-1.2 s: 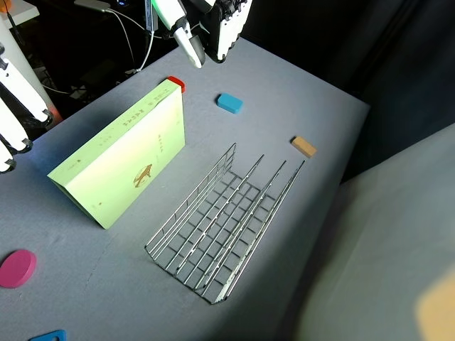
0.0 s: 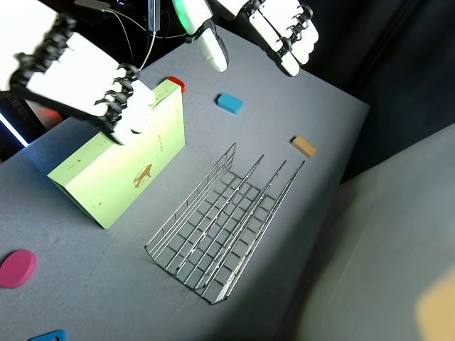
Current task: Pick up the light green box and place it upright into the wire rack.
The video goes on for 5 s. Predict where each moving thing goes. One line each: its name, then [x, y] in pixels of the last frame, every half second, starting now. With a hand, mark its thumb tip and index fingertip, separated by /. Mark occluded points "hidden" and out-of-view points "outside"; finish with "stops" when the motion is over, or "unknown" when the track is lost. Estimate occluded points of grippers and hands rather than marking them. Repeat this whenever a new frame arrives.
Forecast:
light green box: [122, 153] [122, 153] [122, 153] [122, 153] [121, 153] [115, 149] [114, 147] [126, 139] [153, 145] [179, 147] [189, 153]
left robot hand: [75, 89]/[151, 99] [92, 101]/[158, 110] [106, 110]/[167, 116] [115, 114]/[176, 119] [121, 115]/[179, 122] [121, 116]/[158, 119] [117, 108]/[161, 115] [123, 95]/[178, 93] [151, 95]/[213, 91] [179, 99]/[236, 93] [191, 109]/[242, 106]
right robot hand: [223, 69]/[294, 74] [232, 71]/[301, 78] [241, 70]/[307, 78] [245, 68]/[311, 76] [246, 69]/[311, 76] [247, 67]/[311, 75] [244, 67]/[308, 76] [246, 66]/[309, 74] [246, 65]/[312, 71] [246, 65]/[311, 72] [245, 66]/[308, 73]

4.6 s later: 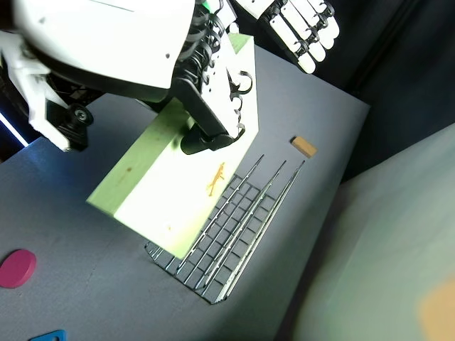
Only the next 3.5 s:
light green box: [181, 145] [191, 155] [190, 170] [190, 185] [189, 191] [192, 193] [197, 191] [197, 191]
left robot hand: [181, 98]/[235, 91] [193, 112]/[244, 110] [194, 131]/[241, 130] [195, 147]/[238, 150] [194, 156]/[235, 158] [193, 159]/[241, 160] [185, 150]/[252, 150] [176, 139]/[251, 139]
right robot hand: [246, 65]/[311, 72] [244, 66]/[308, 74] [243, 66]/[305, 74] [242, 67]/[305, 75] [251, 68]/[314, 76] [256, 76]/[319, 84] [249, 92]/[314, 104] [243, 104]/[311, 119]

